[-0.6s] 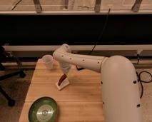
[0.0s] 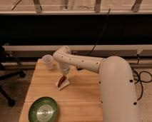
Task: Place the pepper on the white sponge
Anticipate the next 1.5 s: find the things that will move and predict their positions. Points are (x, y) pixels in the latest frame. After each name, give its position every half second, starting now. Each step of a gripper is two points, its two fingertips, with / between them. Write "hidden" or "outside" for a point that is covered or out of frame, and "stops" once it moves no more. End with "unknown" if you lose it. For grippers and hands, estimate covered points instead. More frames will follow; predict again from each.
robot's right gripper: (68, 79)/(64, 76) (70, 82)/(60, 74) stops

